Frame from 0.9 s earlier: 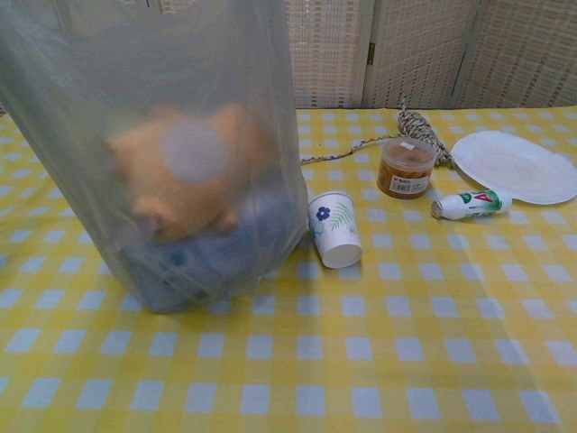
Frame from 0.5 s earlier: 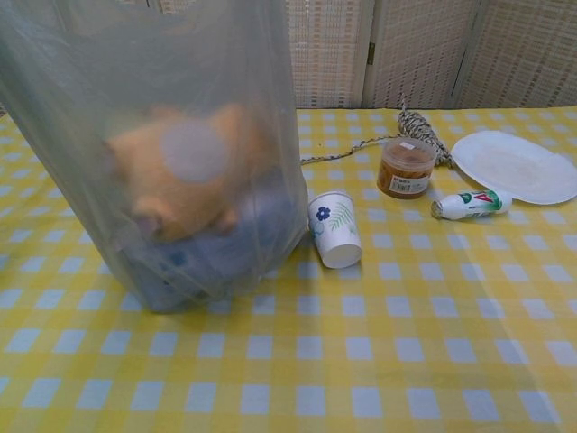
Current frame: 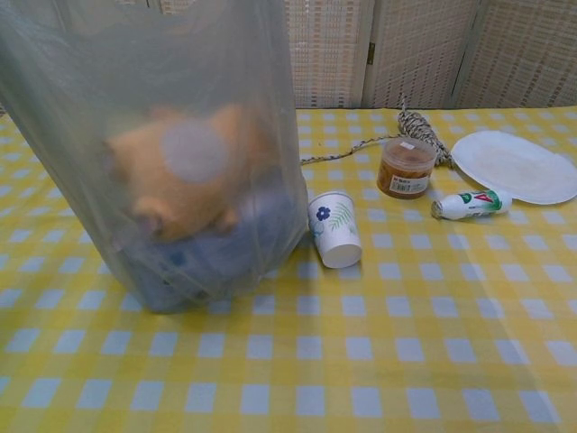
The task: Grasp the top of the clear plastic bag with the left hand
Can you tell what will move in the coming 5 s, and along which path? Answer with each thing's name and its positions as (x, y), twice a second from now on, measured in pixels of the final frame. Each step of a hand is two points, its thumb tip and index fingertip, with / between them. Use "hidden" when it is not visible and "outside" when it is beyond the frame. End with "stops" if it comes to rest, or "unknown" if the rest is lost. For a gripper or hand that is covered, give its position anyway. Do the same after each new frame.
clear plastic bag with items inside: (171, 142) (170, 142) (170, 143) (169, 144) (170, 150) (179, 165) (173, 162) (180, 158) (199, 154) (211, 152) (203, 158)
left black robot hand: outside outside outside outside (3, 69)/(144, 8) (80, 62)/(242, 2) (110, 11)/(260, 21) (132, 0)/(267, 16) (184, 0)/(320, 14) (239, 0)/(379, 11) (245, 0)/(308, 25)

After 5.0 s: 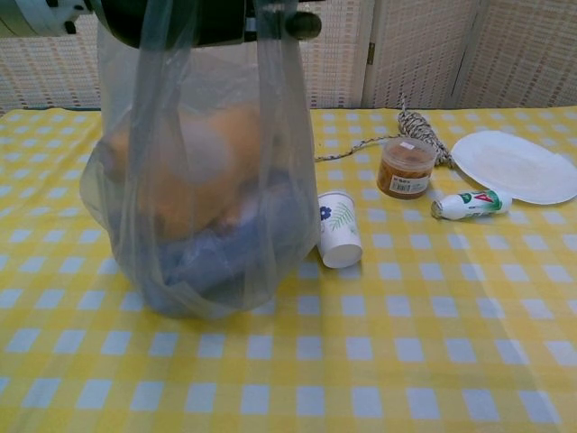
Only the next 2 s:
clear plastic bag with items inside: (203, 158) (200, 159) (207, 135) (215, 112) (222, 88)
white floral paper cup: (336, 229) (336, 229) (341, 229) (345, 229) (350, 229)
left black robot hand: (245, 0)/(308, 25) (204, 0)/(210, 13) outside outside outside

